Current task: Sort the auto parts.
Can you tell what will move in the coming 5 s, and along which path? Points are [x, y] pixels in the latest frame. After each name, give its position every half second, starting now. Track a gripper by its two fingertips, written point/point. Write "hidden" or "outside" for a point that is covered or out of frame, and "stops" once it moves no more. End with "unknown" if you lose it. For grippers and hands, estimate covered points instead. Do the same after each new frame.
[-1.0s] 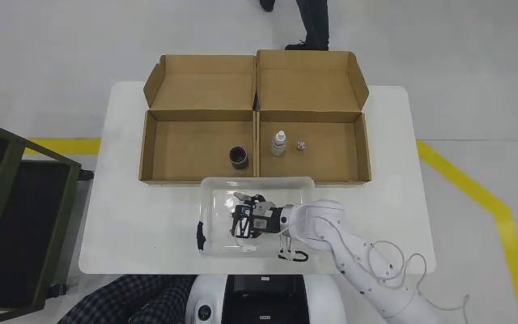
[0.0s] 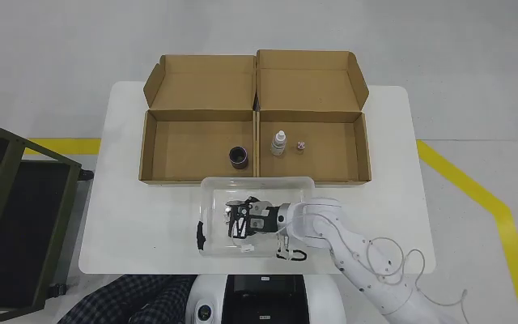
silver metal bushing: [232, 211] [224, 206] [224, 186] [238, 166] [258, 151] [257, 144] [238, 143] hidden hidden hidden hidden
robot's right gripper: [227, 222]/[228, 208] [217, 216]/[220, 200] [211, 196]/[216, 177] [225, 175]/[233, 155] [245, 160]/[254, 139] [252, 151]/[262, 130] [224, 148]/[232, 133] [217, 149]/[224, 136] [211, 148]/[217, 136] [206, 151]/[212, 140] [205, 156]/[210, 144]

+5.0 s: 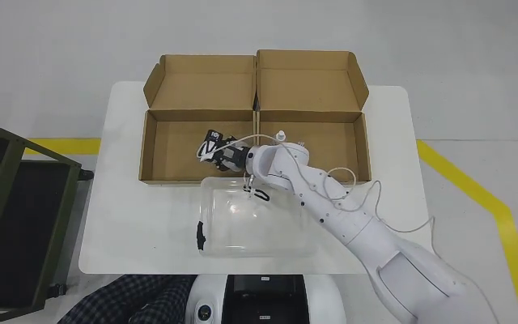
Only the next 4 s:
robot's right gripper: [205, 156]/[210, 144] [206, 159]/[211, 146] [205, 163]/[210, 146] [202, 157]/[209, 137] [228, 158]/[247, 119] [263, 170]/[299, 119] [310, 176]/[356, 135] [364, 188]/[420, 155] [377, 190]/[433, 161]

